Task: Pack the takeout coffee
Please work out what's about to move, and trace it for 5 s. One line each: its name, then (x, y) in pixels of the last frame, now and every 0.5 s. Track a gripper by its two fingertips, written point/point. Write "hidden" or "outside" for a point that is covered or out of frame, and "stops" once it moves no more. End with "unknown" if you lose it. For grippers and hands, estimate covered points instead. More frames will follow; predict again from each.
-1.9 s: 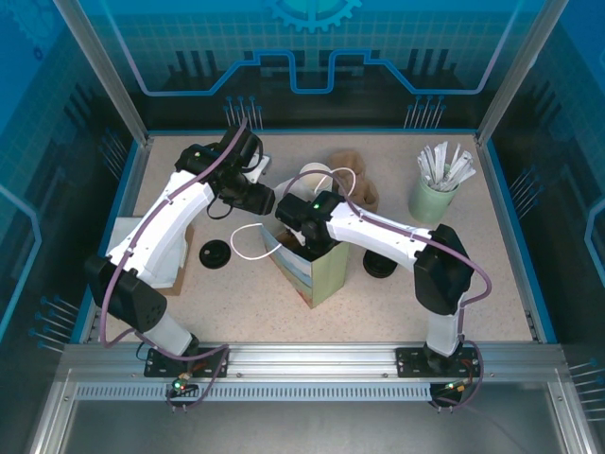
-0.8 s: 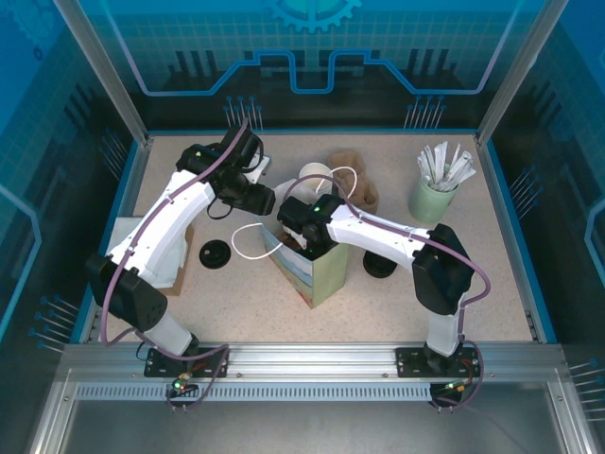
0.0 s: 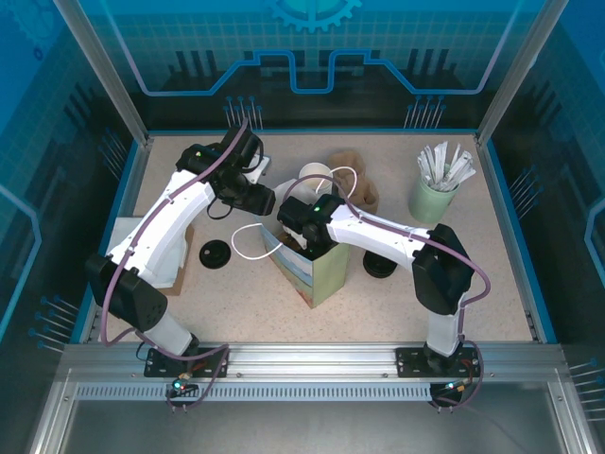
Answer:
robot's left gripper: (246, 201)/(266, 207) (253, 204)/(266, 208) (261, 206)/(264, 207) (262, 207)/(265, 208) (261, 205)/(267, 207) (255, 200)/(275, 206) (238, 188)/(266, 191) (222, 206)/(252, 209) stops
robot's right gripper: (308, 277)/(330, 260) (308, 279)/(335, 258) (306, 268)/(336, 249) (303, 260)/(333, 241) (300, 242)/(332, 224) (331, 209)/(365, 195) (408, 196)/(436, 190) (425, 187)/(441, 183) (420, 184)/(431, 182) (423, 179)/(429, 178) (429, 178)/(434, 177)

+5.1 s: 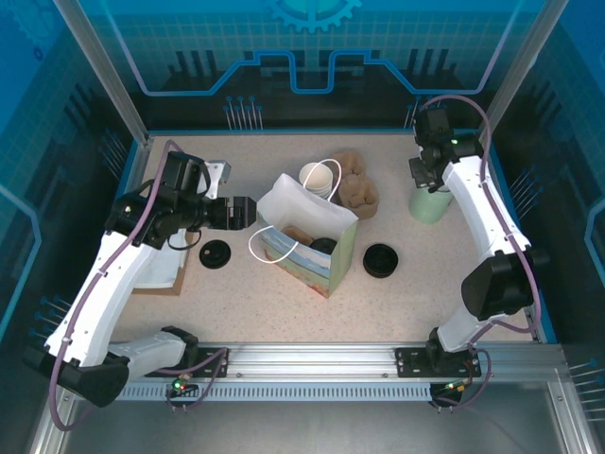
paper-wrapped straw: hidden (435, 166) (427, 157) (361, 183) (309, 204) (295, 224) hidden hidden hidden hidden hidden
robot's left gripper: (221, 210)/(252, 211) (222, 208)/(253, 209) (215, 202)/(248, 203) (197, 207)/(233, 204) (193, 208)/(230, 205) (190, 210)/(228, 206) (182, 209)/(219, 201) (159, 220)/(188, 205) (162, 231)/(187, 223) (167, 221)/(192, 214) (170, 221)/(186, 217)
robot's right gripper: (431, 176)/(435, 175) (449, 169)/(452, 168) (457, 166)/(459, 166) (387, 185)/(388, 185) (331, 195)/(333, 194) (293, 205)/(298, 201) (300, 187)/(316, 173) (375, 189)/(404, 177) (389, 208)/(420, 199) stops

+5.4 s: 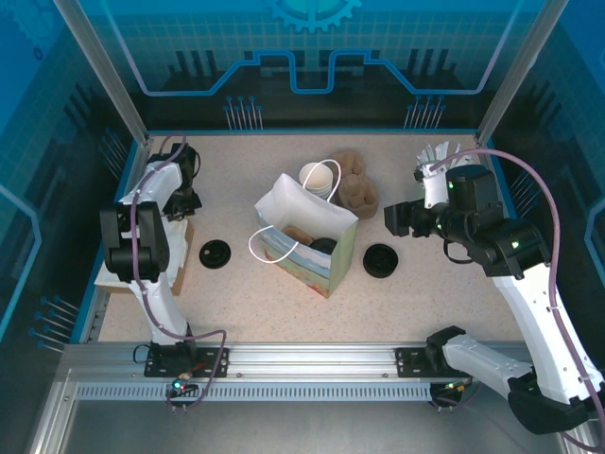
white paper napkin: (145, 252) (164, 225) (184, 199) (219, 184) (258, 173) (251, 182) (272, 182) (286, 194) (294, 203) (301, 209) (304, 220)
robot's left gripper: (175, 219)/(181, 217) (172, 208)/(172, 208) (169, 171)/(169, 171) (215, 132)/(215, 132) (243, 139)/(243, 139) (255, 146)/(255, 146) (255, 141)/(257, 148) (215, 162)/(231, 186) (214, 188)/(231, 205) stops
robot's right gripper: (389, 211)/(419, 203) (387, 211)/(417, 203) (372, 201)/(398, 191) (306, 189)/(326, 151) (261, 177)/(274, 135) (248, 183)/(253, 143) (254, 172)/(255, 169) (275, 177)/(275, 176) (259, 205)/(260, 204) (281, 200)/(281, 199) (295, 212)/(297, 211)

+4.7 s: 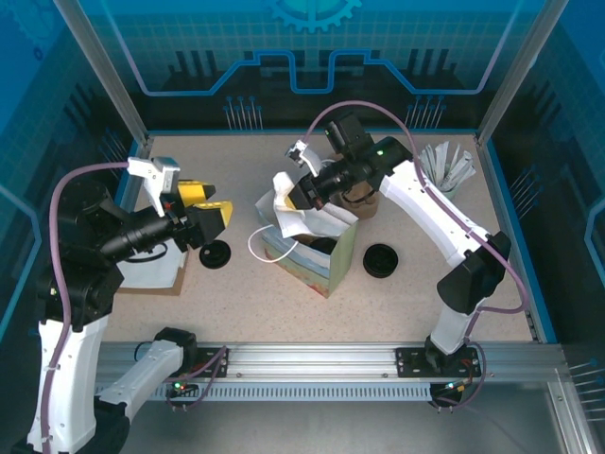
white paper napkin: (304, 212) (304, 225) (306, 228) (306, 226) stops
robot's left gripper: (215, 187)/(231, 203) (216, 187)/(232, 202) (216, 187)/(232, 202) (215, 186)/(232, 202) (193, 185)/(225, 188) (157, 207)/(195, 197) (151, 234)/(185, 220) (155, 229)/(190, 218) (165, 224)/(198, 215) (181, 217)/(212, 212) (199, 210)/(229, 210)
robot's right gripper: (287, 204)/(288, 203) (297, 222)/(299, 219) (298, 227)/(305, 219) (292, 217)/(307, 200) (321, 195)/(348, 171) (406, 217)/(447, 209) (423, 243)/(459, 250) (415, 224)/(449, 229) (400, 217)/(432, 216) (397, 210)/(430, 208) (397, 210)/(430, 209)

